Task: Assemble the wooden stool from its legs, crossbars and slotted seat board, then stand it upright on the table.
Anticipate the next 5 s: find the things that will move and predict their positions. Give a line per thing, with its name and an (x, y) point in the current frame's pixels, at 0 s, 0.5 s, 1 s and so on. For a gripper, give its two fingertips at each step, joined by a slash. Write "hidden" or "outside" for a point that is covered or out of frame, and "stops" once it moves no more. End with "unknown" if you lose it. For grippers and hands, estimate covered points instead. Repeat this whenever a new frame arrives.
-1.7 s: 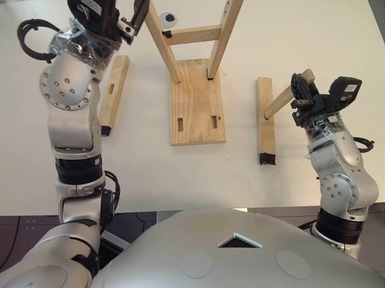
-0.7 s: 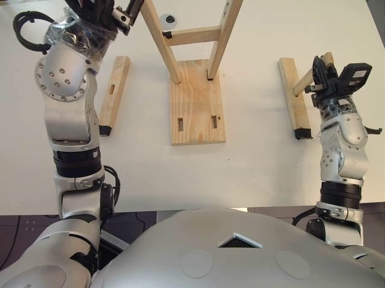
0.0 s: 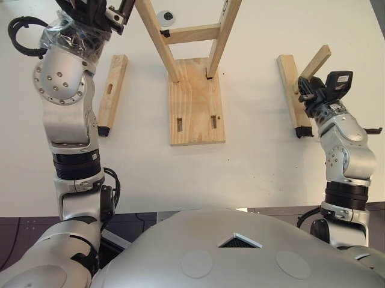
wooden leg with attached crossbar: (301, 89) (300, 86) (300, 83) (353, 18) (368, 18) (336, 22) (304, 26) (296, 27) (289, 25) (238, 45) (175, 71)
left gripper: (108, 0)/(142, 0) (103, 4)/(135, 7) (97, 8)/(128, 14) (185, 46)/(200, 52) (233, 47)/(245, 61) (253, 26)/(268, 33) (274, 4)/(291, 6) (273, 0)/(288, 0) (264, 0)/(279, 0) (224, 28)/(234, 35) (175, 62)/(180, 78)
right gripper: (300, 77)/(313, 77) (295, 93)/(310, 90) (291, 109)/(308, 103) (337, 13)/(359, 7) (345, 0)/(367, 0) (325, 24)/(342, 12) (306, 49)/(317, 25) (302, 52)/(311, 26) (298, 50)/(300, 26) (307, 43)/(310, 23) (320, 36)/(325, 18)

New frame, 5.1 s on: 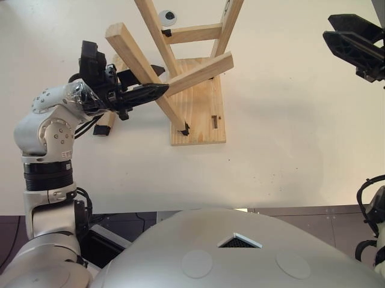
wooden leg with attached crossbar: (162, 76) (153, 79) (146, 79) (153, 81) (171, 86) (175, 93) (171, 93) (170, 90) (170, 89) (170, 96) (171, 98)
left gripper: (165, 69)/(169, 86) (160, 73)/(164, 92) (154, 76)/(159, 95) (161, 79)/(164, 99) (175, 84)/(177, 105) (178, 94)/(182, 114) (168, 96)/(173, 121) (156, 90)/(161, 124) (160, 80)/(166, 105) (161, 87)/(167, 109) (146, 93)/(155, 118)
right gripper: (323, 34)/(328, 17) (317, 46)/(323, 28) (308, 55)/(315, 37) (299, 66)/(306, 48) (292, 75)/(300, 58) (290, 77)/(299, 62) (289, 80)/(299, 65) (287, 84)/(298, 70) (284, 88)/(295, 74) (283, 89)/(294, 75) (282, 94)/(293, 80)

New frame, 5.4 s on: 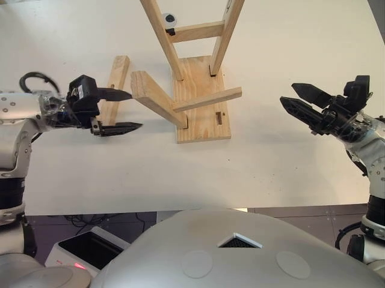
slotted wooden leg with black tip: (112, 95) (108, 84) (103, 70) (154, 7) (166, 10) (184, 13) (215, 25) (266, 53) (270, 65) (274, 78) (271, 78)
left gripper: (132, 97)/(143, 124) (104, 92)/(118, 107) (91, 85)/(107, 90) (162, 0)/(177, 0) (173, 0)/(188, 0) (184, 0)/(196, 2) (168, 0)/(181, 3) (118, 0)/(136, 0) (112, 0)/(129, 0) (105, 0)/(122, 0) (118, 0)/(134, 0)
right gripper: (280, 98)/(292, 85) (286, 88)/(300, 76) (294, 74)/(309, 64) outside outside outside outside (242, 55)/(247, 44) (247, 69)/(250, 57) (251, 84)/(253, 70) (242, 94)/(243, 74)

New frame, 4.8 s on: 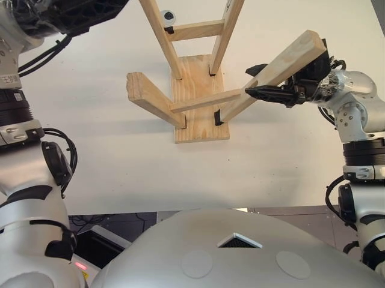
wooden leg with attached crossbar: (167, 100) (167, 100) (167, 100) (166, 94) (164, 87) (164, 84) (162, 82) (161, 81) (157, 78) stops
slotted wooden leg with black tip: (273, 76) (267, 82) (261, 85) (258, 84) (256, 82) (256, 82) (253, 82) (245, 82) (234, 78) (231, 79) (234, 80)
wooden seat board with two attached legs: (197, 72) (197, 72) (196, 72) (196, 69) (197, 65) (197, 63) (197, 62) stops
left gripper: (119, 0)/(134, 0) (118, 0)/(134, 0) (164, 0)/(179, 7) (202, 35)/(210, 56) (219, 75)/(219, 106) (217, 81)/(215, 104) (212, 86)/(211, 108) (209, 89)/(208, 109) (205, 85)/(204, 105) (207, 83)/(206, 100) outside
right gripper: (245, 90)/(245, 71) (237, 101)/(237, 79) (231, 105)/(231, 83) (229, 103)/(230, 81) (228, 100)/(230, 78) (227, 100)/(230, 77) (224, 99)/(228, 77) (218, 100)/(222, 78) (207, 96)/(212, 73) (205, 97)/(209, 75) (209, 100)/(214, 77)

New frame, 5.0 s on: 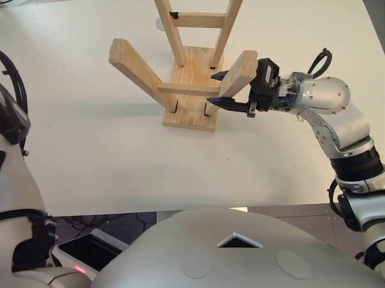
wooden leg with attached crossbar: (155, 78) (168, 72) (165, 77) (160, 74) (176, 77) (210, 87) (217, 89) (224, 90) (246, 95) stops
slotted wooden leg with black tip: (233, 81) (253, 71) (244, 62) (238, 58) (250, 53) (273, 50) (278, 50) (262, 43) (245, 37) stops
wooden seat board with two attached legs: (194, 61) (202, 56) (188, 58) (183, 56) (187, 58) (193, 63) (194, 65) (178, 70) (170, 90) stops
left gripper: outside (153, 62)/(158, 70) (178, 124)/(177, 138) (152, 133)/(152, 147) (166, 105)/(170, 119) (165, 111)/(169, 124) (137, 53)/(149, 64) (155, 51)/(167, 62) (167, 91)/(173, 104) (132, 112)/(137, 126) (149, 108)/(154, 121)
right gripper: (206, 99)/(211, 77) (241, 109)/(250, 80) (223, 98)/(233, 80) (249, 85)/(267, 70) (233, 89)/(247, 72) (265, 74)/(284, 58) (257, 120)/(267, 101) (231, 127)/(239, 107) (250, 112)/(262, 93) (257, 120)/(269, 98) (234, 123)/(245, 106)

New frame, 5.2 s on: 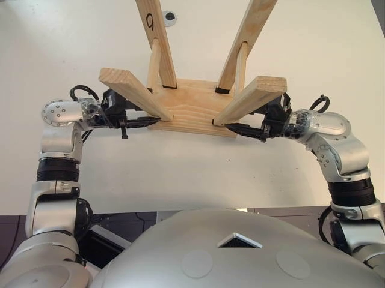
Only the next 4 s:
wooden leg with attached crossbar: (248, 96) (256, 57) (251, 37) (251, 37) (251, 37) (250, 34) (261, 18) (230, 2) (221, 1)
slotted wooden leg with black tip: (248, 37) (240, 43) (236, 57) (236, 57) (236, 57) (235, 55) hidden hidden hidden
wooden seat board with two attached legs: (171, 89) (178, 80) (196, 78) (196, 78) (196, 78) (194, 74) (200, 9) (173, 14) (167, 14)
left gripper: (156, 106)/(161, 119) (160, 91)/(164, 99) (167, 69)/(171, 70) (163, 81)/(168, 91) (160, 93)/(165, 113) (162, 95)/(168, 109) (144, 0)/(155, 0) outside (114, 0)/(134, 0)
right gripper: (224, 125)/(236, 109) (235, 93)/(242, 84) (247, 54)/(251, 55) (248, 82)/(256, 71) (249, 110)/(262, 88) (245, 107)/(256, 92) outside (298, 0)/(322, 0) (295, 7)/(321, 0)

